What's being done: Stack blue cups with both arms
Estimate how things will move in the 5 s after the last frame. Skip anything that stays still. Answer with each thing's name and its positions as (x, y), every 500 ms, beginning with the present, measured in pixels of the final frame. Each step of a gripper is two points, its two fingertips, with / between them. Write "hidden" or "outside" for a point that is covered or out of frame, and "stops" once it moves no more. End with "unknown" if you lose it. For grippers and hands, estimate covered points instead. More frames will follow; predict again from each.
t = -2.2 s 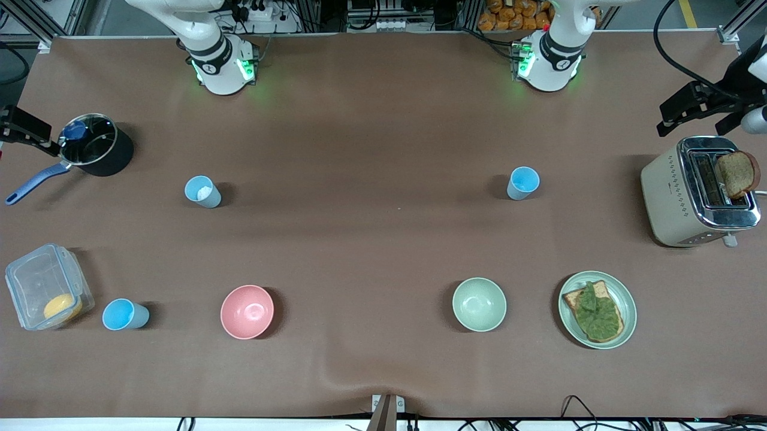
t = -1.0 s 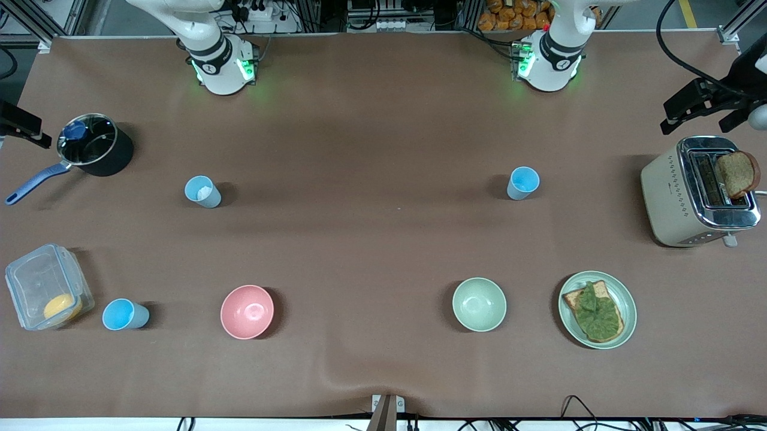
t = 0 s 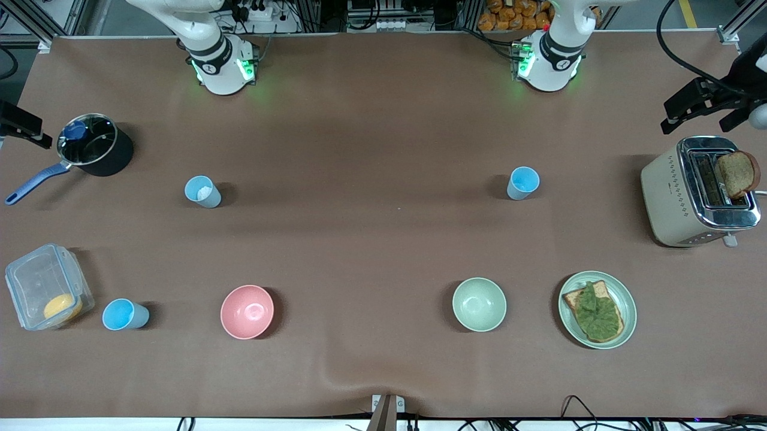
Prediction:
light blue cup with white contents: (203, 192) (203, 192) (203, 192) (203, 192) (203, 192) (203, 192) (203, 192) (203, 192) (208, 197) (235, 200) hidden
robot's right gripper: outside/(48, 144) outside/(49, 147) (7, 162)/(60, 157) (74, 195)/(119, 187) (131, 201)/(169, 196) (175, 194)/(208, 195) (189, 190)/(220, 193) (198, 188)/(221, 191) (212, 198)/(215, 198) (230, 199)/(231, 199) (341, 199)/(342, 199)

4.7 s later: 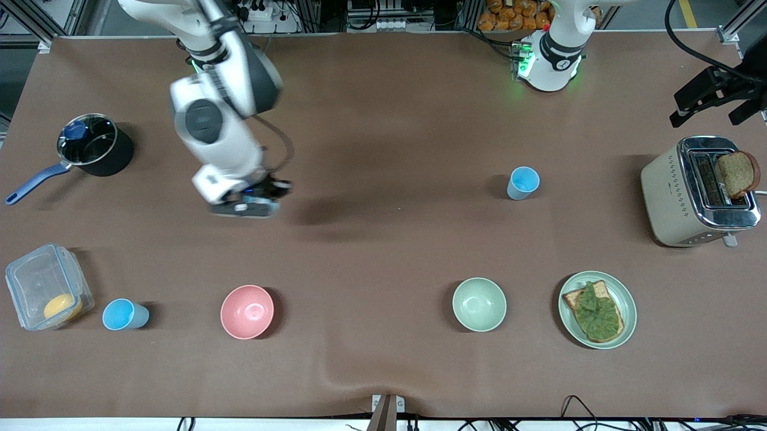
light blue cup with white contents: (262, 199) hidden hidden hidden (378, 201) stops
robot's left gripper: (675, 123)/(729, 121) (674, 123)/(729, 121) (675, 123)/(730, 120) (679, 124)/(733, 120) (679, 124)/(733, 121) (669, 126)/(723, 124) (649, 145)/(701, 143) (641, 146)/(692, 145) (612, 172)/(658, 171) (588, 168)/(630, 169) (518, 177)/(557, 177)
robot's right gripper: (269, 199)/(271, 199) (382, 202)/(383, 203) (388, 200)/(389, 200) (374, 203)/(397, 206) (289, 208)/(329, 220) (119, 217)/(164, 226) (95, 217)/(143, 221) (66, 197)/(116, 201) (33, 166)/(82, 171) (27, 161)/(77, 166) (26, 156)/(75, 162)

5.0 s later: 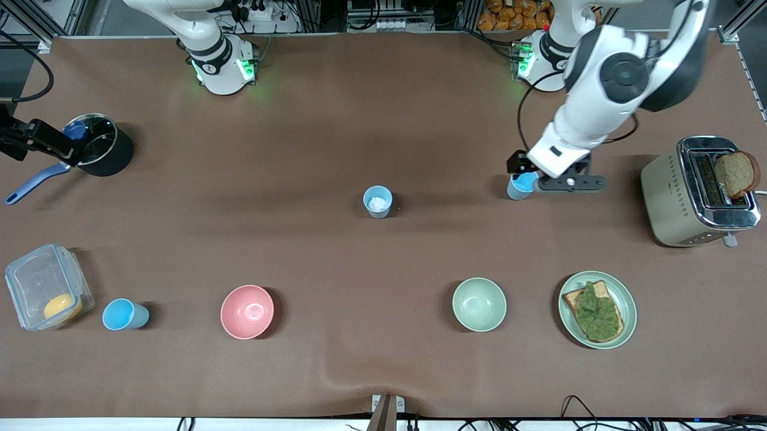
blue cup: (523, 183) (523, 183) (523, 183) (522, 183) (522, 182) (520, 184) (473, 182) (412, 180) (389, 186) (379, 184) (381, 183)
robot's left gripper: (516, 177)/(555, 177) (500, 179)/(533, 178) (496, 183)/(527, 181) (497, 183)/(520, 182) (512, 180)/(513, 180) (515, 180)/(516, 180) (460, 171)/(461, 171) (400, 173)/(401, 173) (376, 186)/(377, 186) (364, 178)/(365, 178) (365, 177)/(366, 177)
robot's right gripper: (26, 156)/(75, 162) (27, 151)/(76, 157) (19, 148)/(69, 154) (23, 145)/(74, 150) (23, 145)/(73, 150) (24, 146)/(75, 150) (19, 142)/(71, 146) (21, 132)/(73, 136) (25, 130)/(77, 134) stops

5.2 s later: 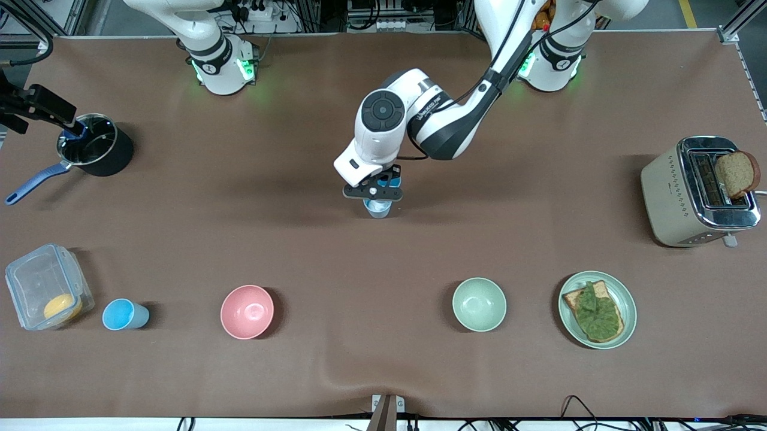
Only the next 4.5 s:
robot's left gripper: (369, 180)/(370, 181) (370, 181)/(371, 181) (371, 183)/(372, 183) (367, 186)/(368, 186) (359, 186)/(372, 187) (356, 192)/(386, 194) (426, 193)/(466, 188) (580, 165)/(624, 162) (644, 107)/(694, 104) (647, 120)/(698, 118)

